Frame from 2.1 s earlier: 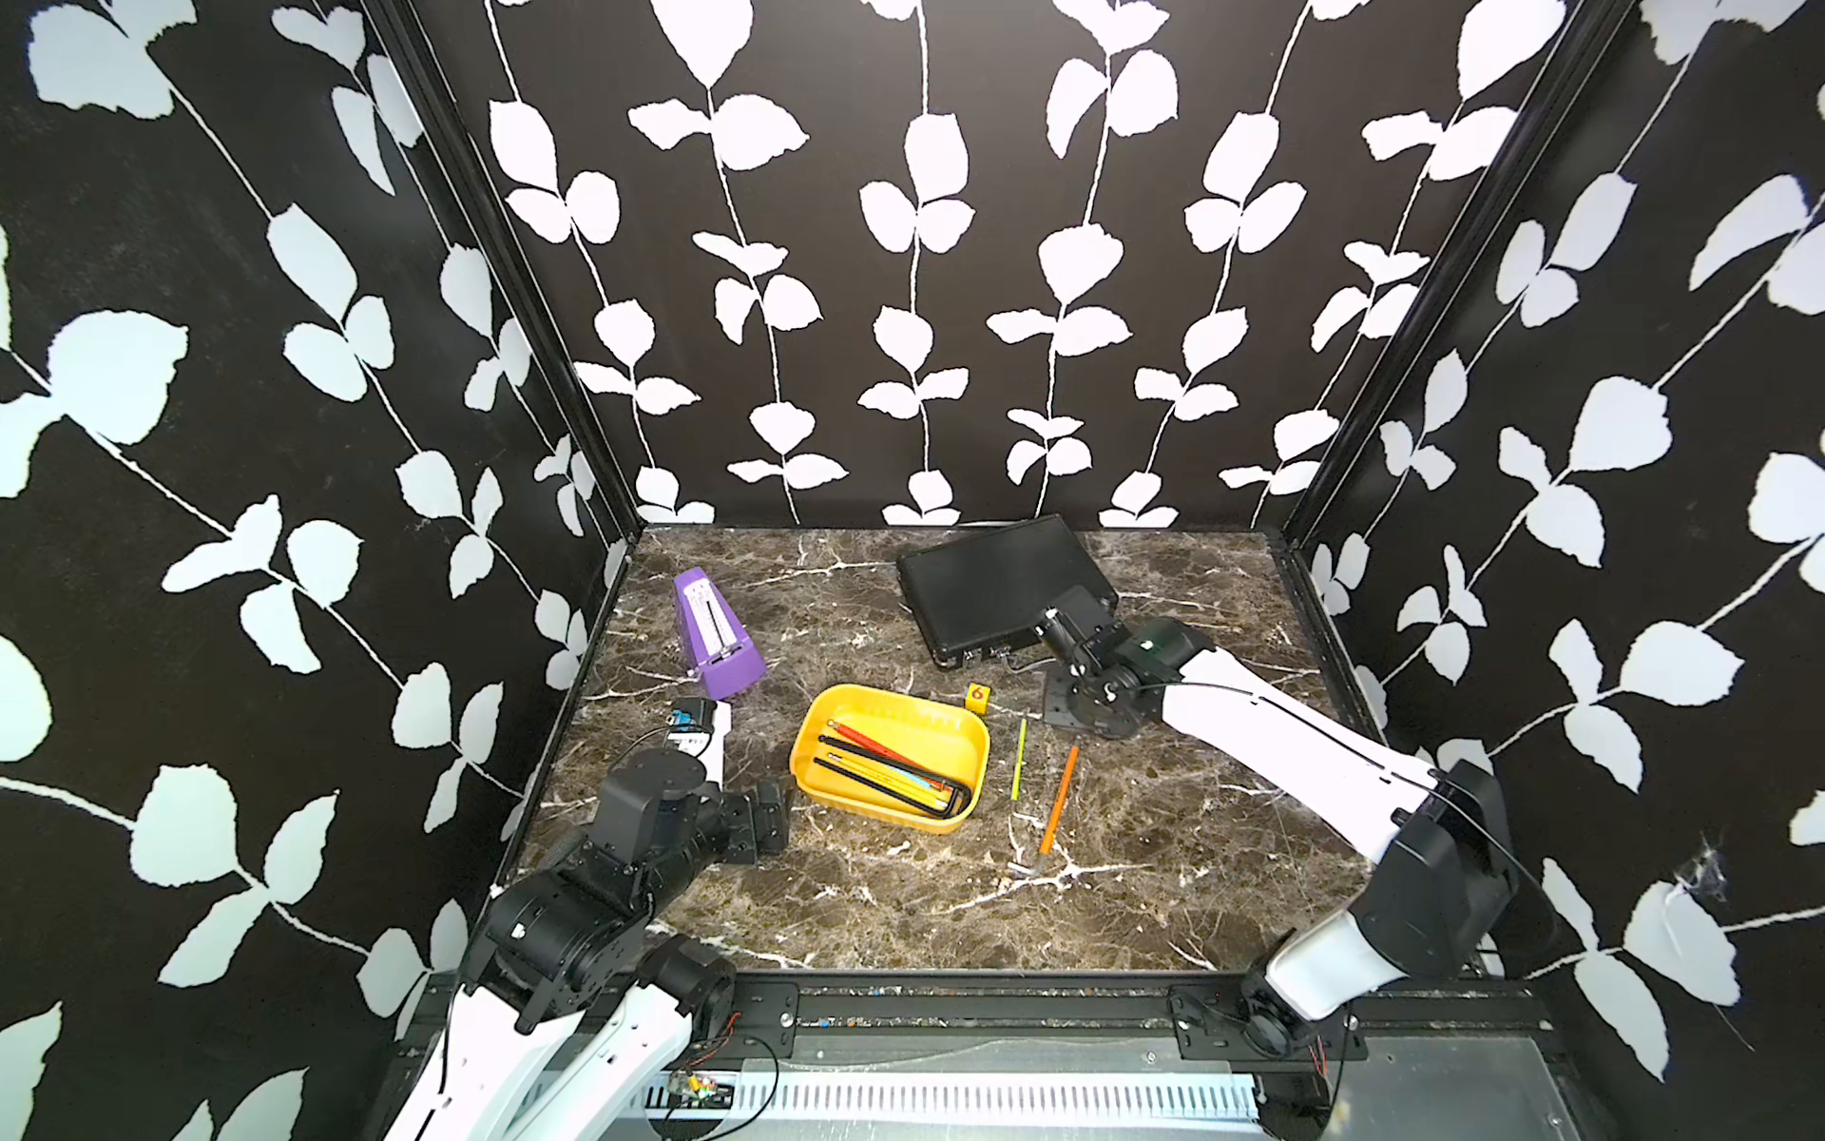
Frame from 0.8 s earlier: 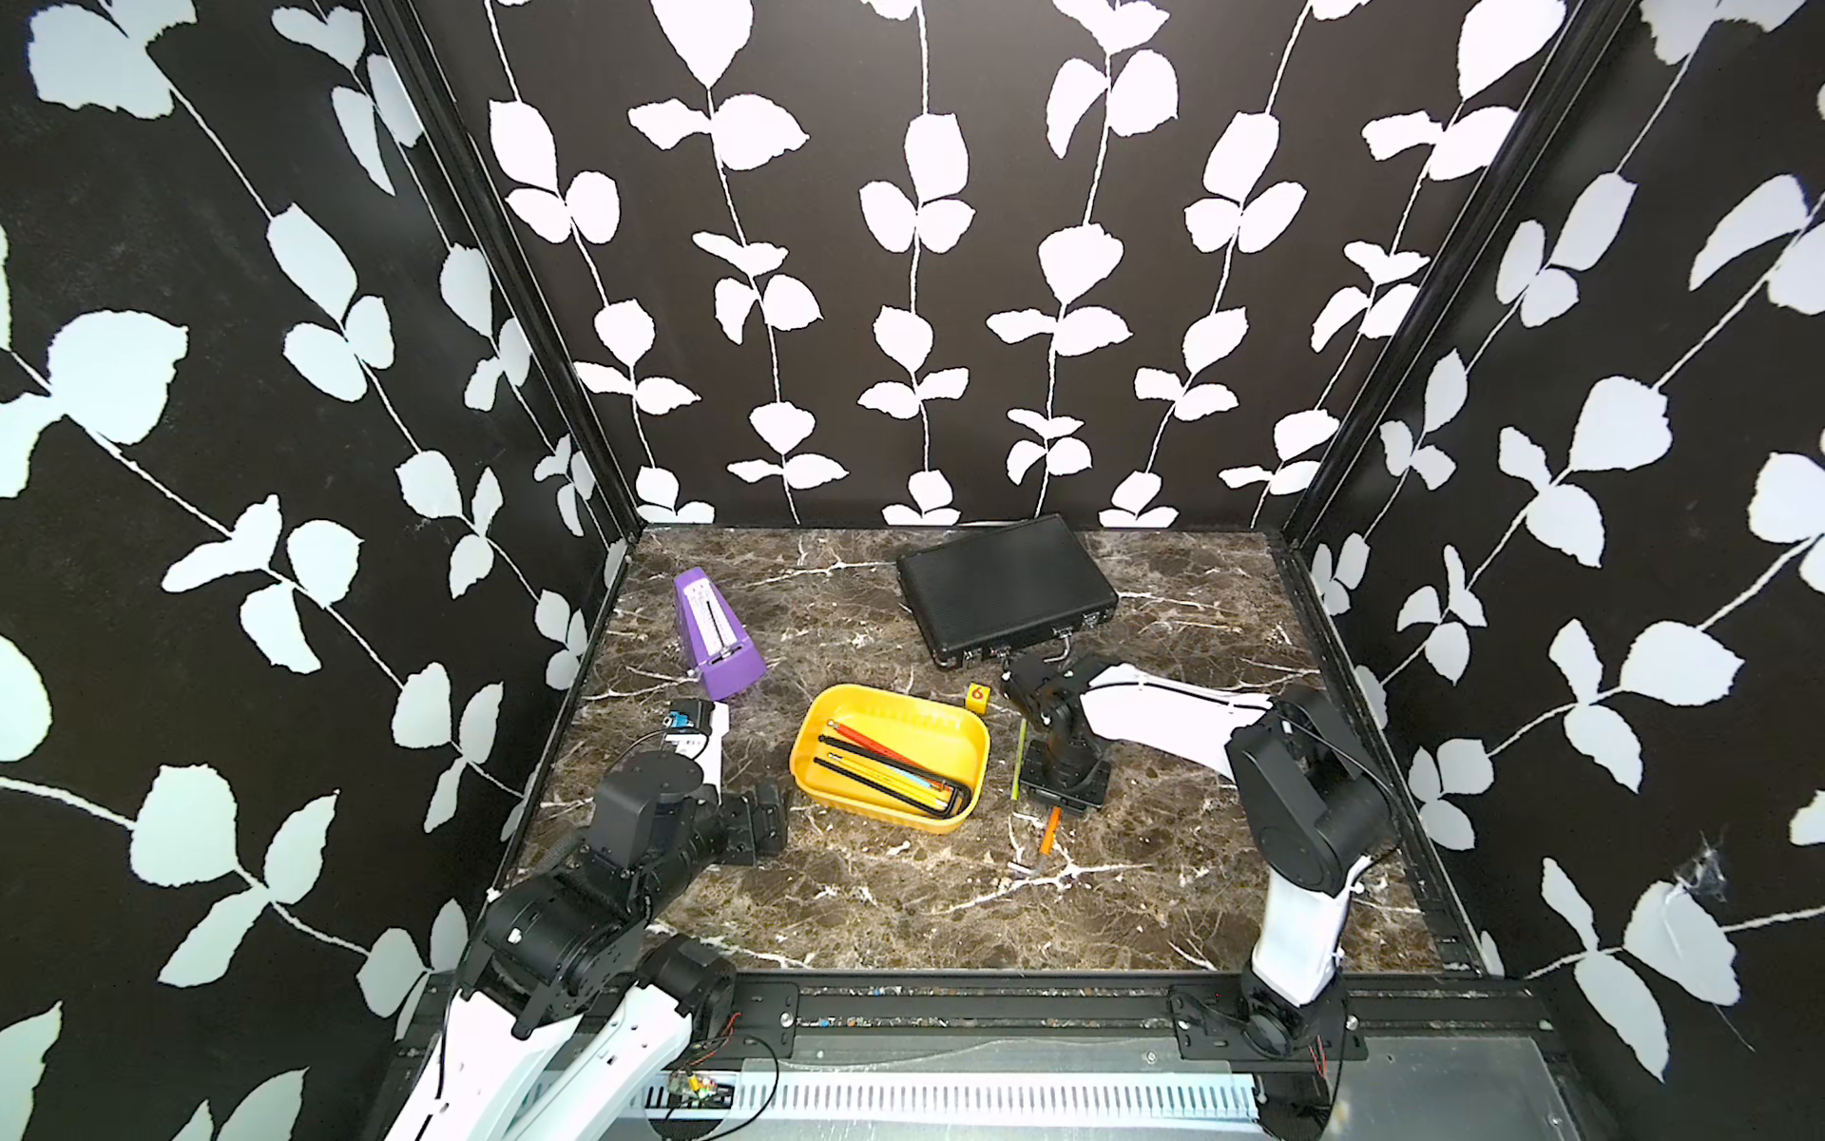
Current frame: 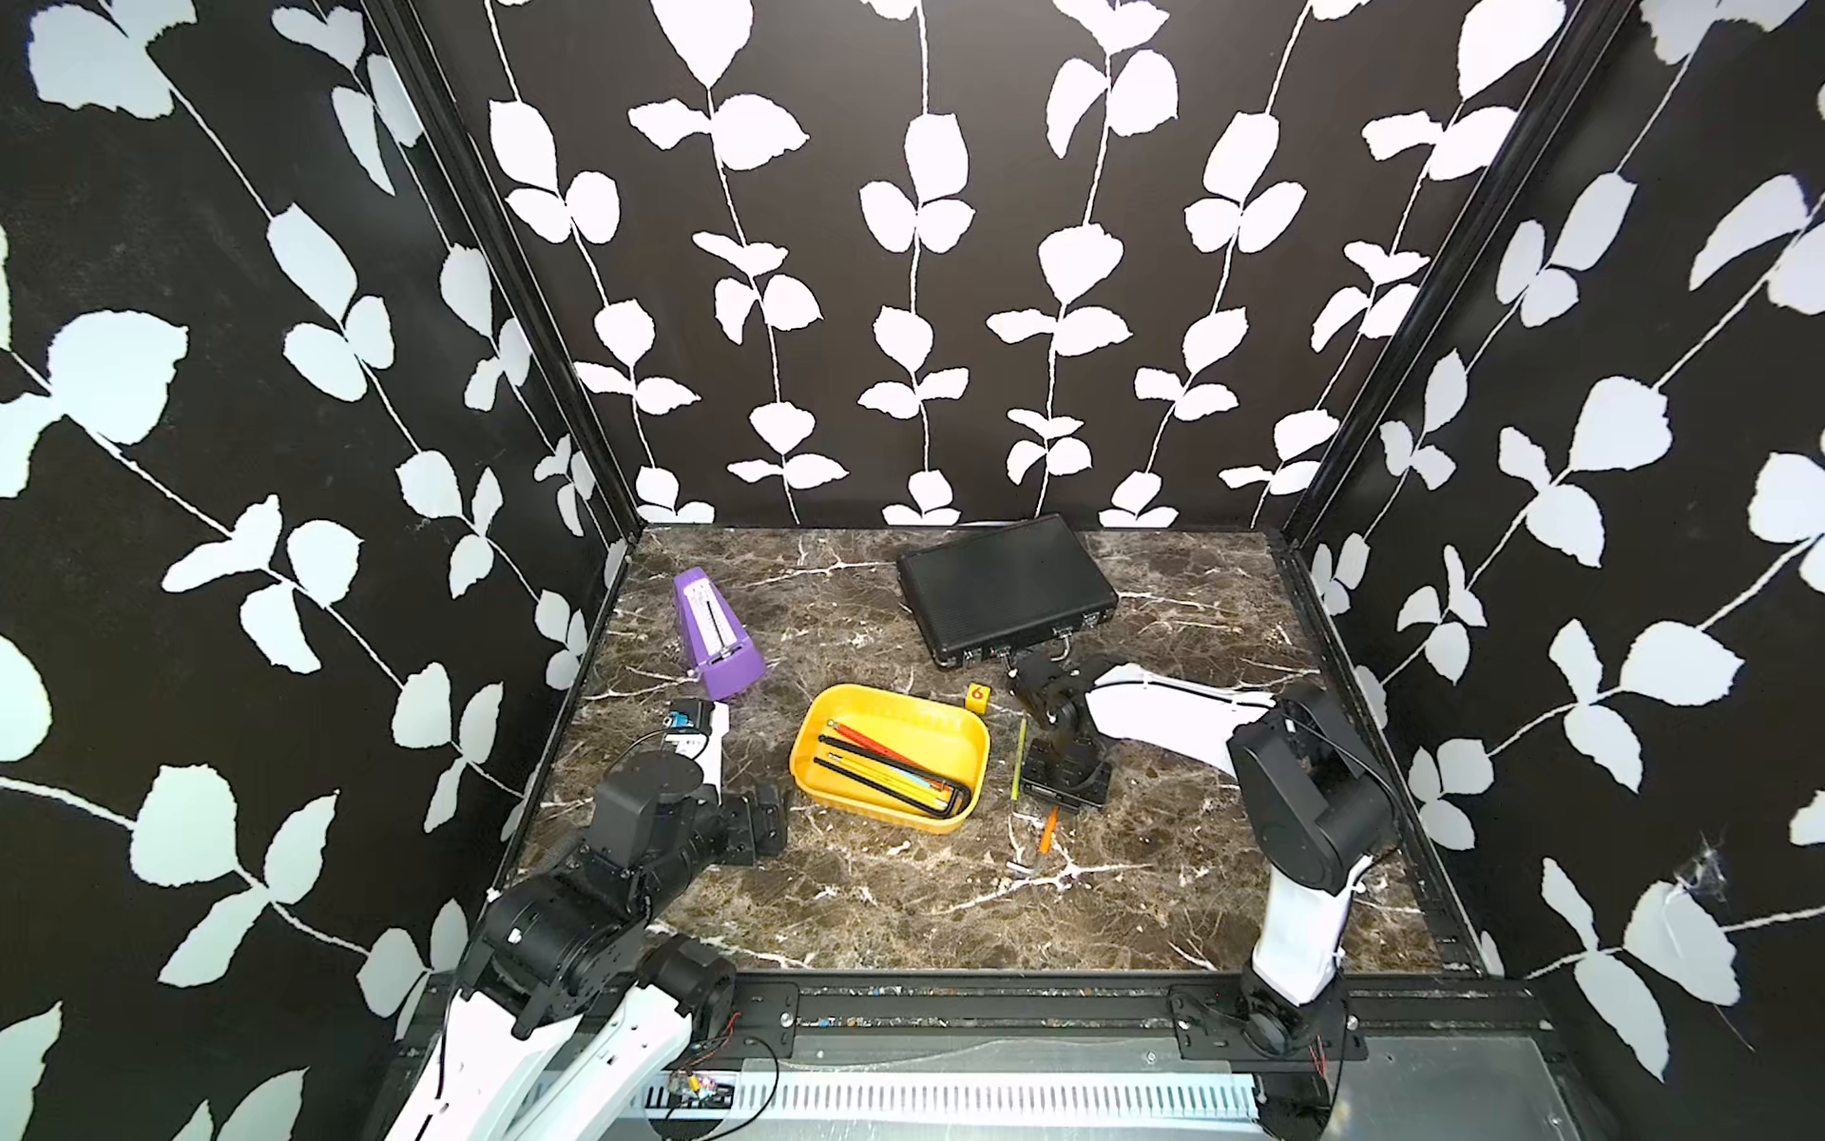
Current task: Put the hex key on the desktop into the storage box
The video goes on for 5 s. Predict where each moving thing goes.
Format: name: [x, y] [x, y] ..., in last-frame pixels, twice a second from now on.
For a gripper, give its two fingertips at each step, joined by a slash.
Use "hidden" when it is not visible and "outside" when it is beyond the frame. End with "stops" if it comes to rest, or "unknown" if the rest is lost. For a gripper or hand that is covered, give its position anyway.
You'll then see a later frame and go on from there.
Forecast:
orange hex key: [1058, 804] [1074, 770] [1009, 696] [922, 715] [897, 747] stops
right gripper: [1052, 804]/[1064, 807] [1069, 766]/[1080, 768] [1007, 702]/[1017, 699] [922, 723]/[929, 715] [897, 753]/[903, 745] [892, 762]/[897, 753] [888, 768]/[897, 752] [909, 744]/[924, 726] [978, 729]/[1002, 723] [1015, 747]/[1043, 750] [1007, 763]/[1033, 765]

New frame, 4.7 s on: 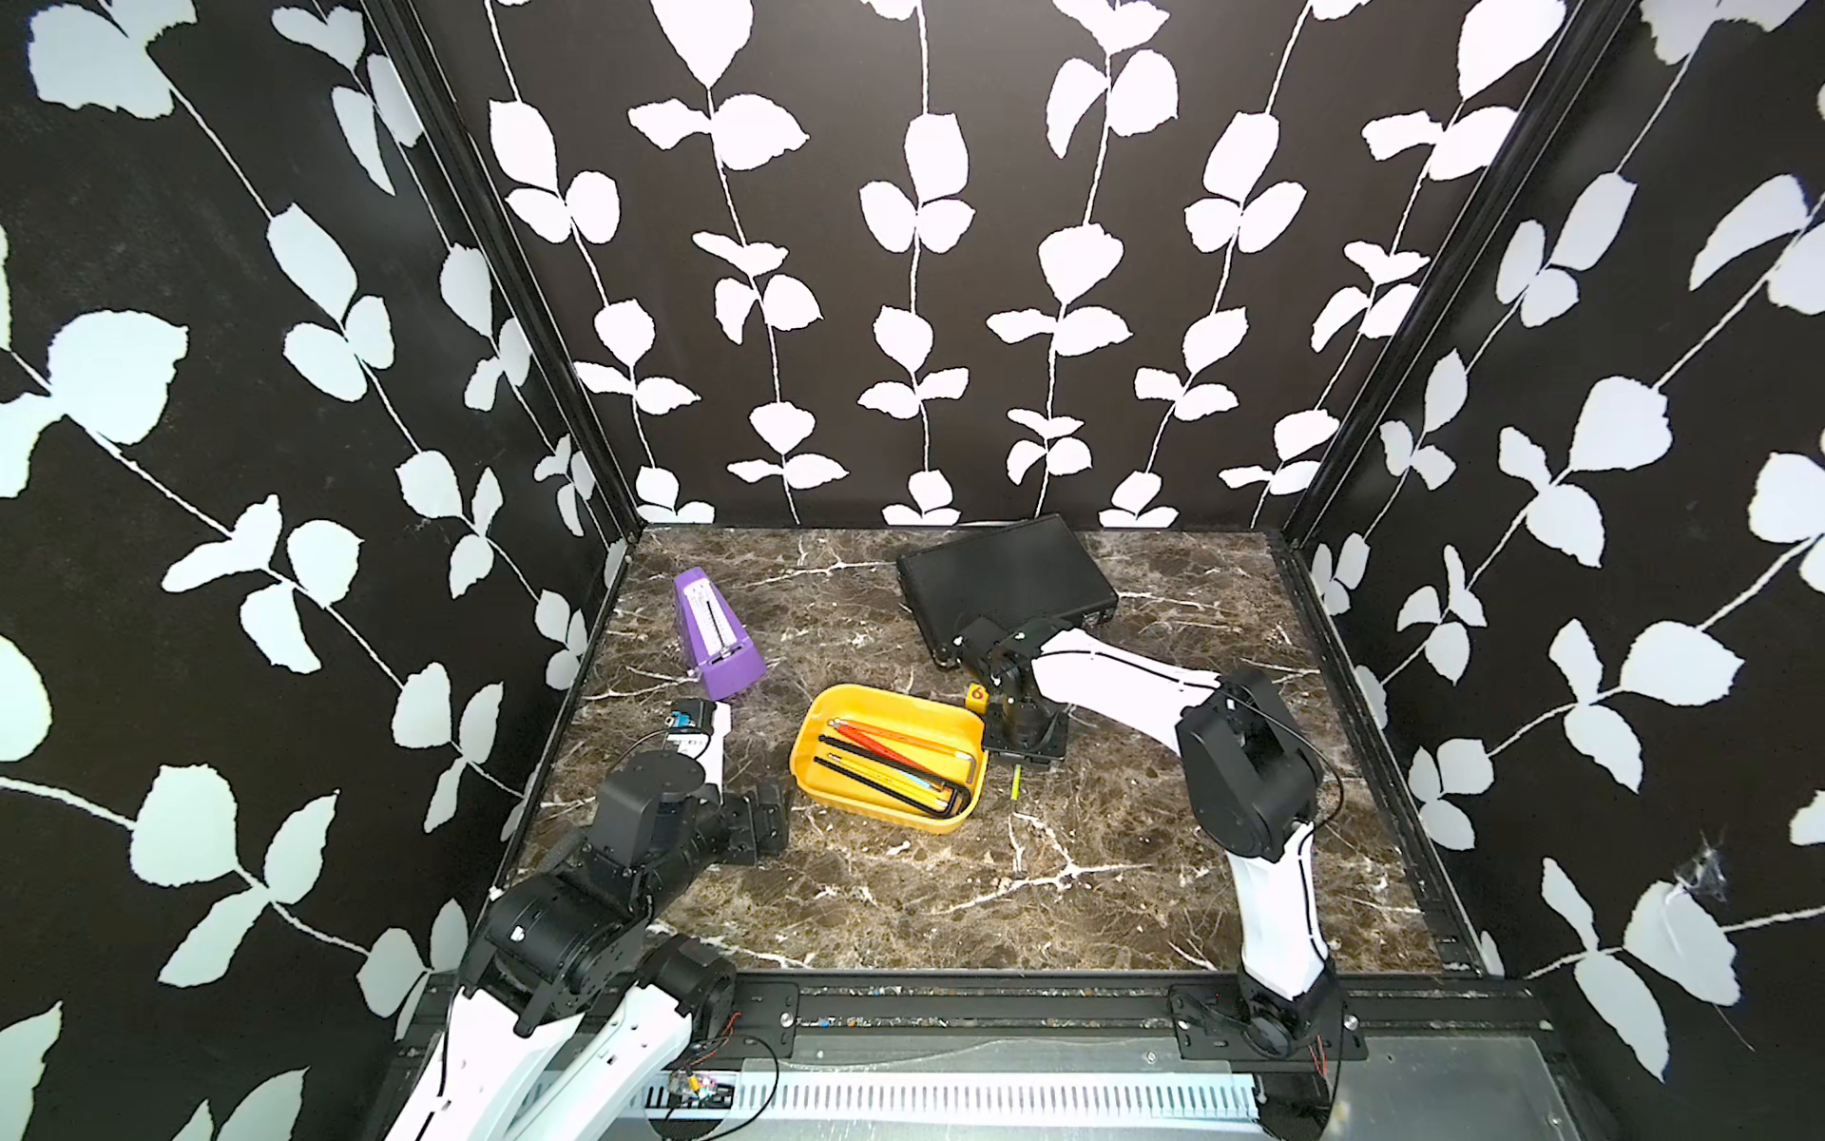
yellow hex key: [1018, 762] [1018, 762] [1018, 762] [1024, 758] [1038, 750] [962, 691] [913, 738] [902, 767] stops
left gripper: [781, 822]/[713, 822] [781, 822]/[713, 822] [781, 822]/[713, 822] [781, 822]/[713, 822] [781, 822]/[713, 822] [781, 822]/[713, 822] [781, 822]/[713, 822] [781, 822]/[713, 822] [782, 821]/[713, 821] [793, 797]/[721, 796] [797, 730]/[725, 727]
right gripper: [1007, 759]/[1035, 762] [1007, 764]/[1032, 767] [1011, 764]/[1028, 767] [1021, 760]/[1030, 762] [1032, 750]/[1044, 750] [963, 703]/[972, 698] [909, 746]/[915, 738] [894, 770]/[899, 762] [890, 776]/[902, 756] [944, 727]/[967, 710] [1150, 654]/[1207, 652]

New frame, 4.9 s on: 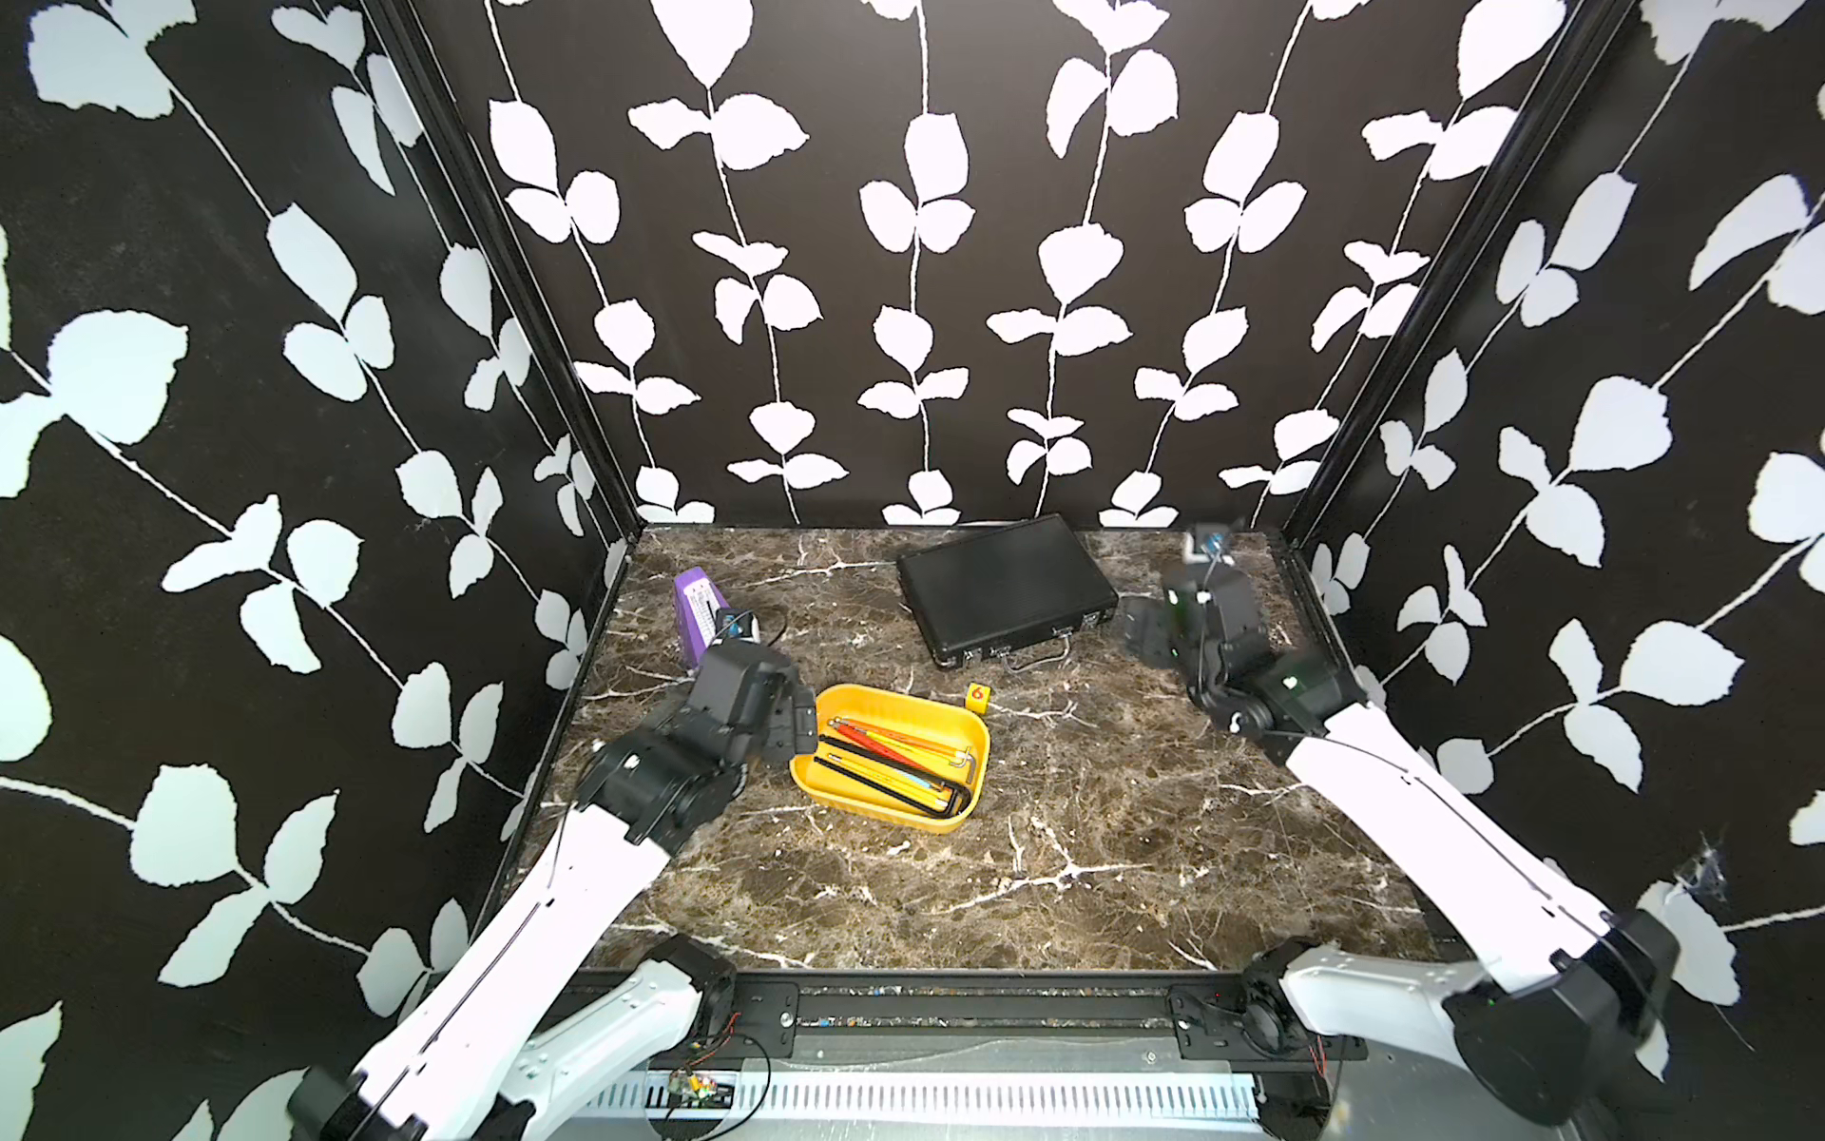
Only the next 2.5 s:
left gripper: [804, 730]/[733, 727] [769, 728]/[695, 725] [756, 706]/[685, 706] stops
right gripper: [1144, 645]/[1198, 642] [1178, 693]/[1243, 693] [1183, 704]/[1254, 707] [1197, 721]/[1268, 726] stops

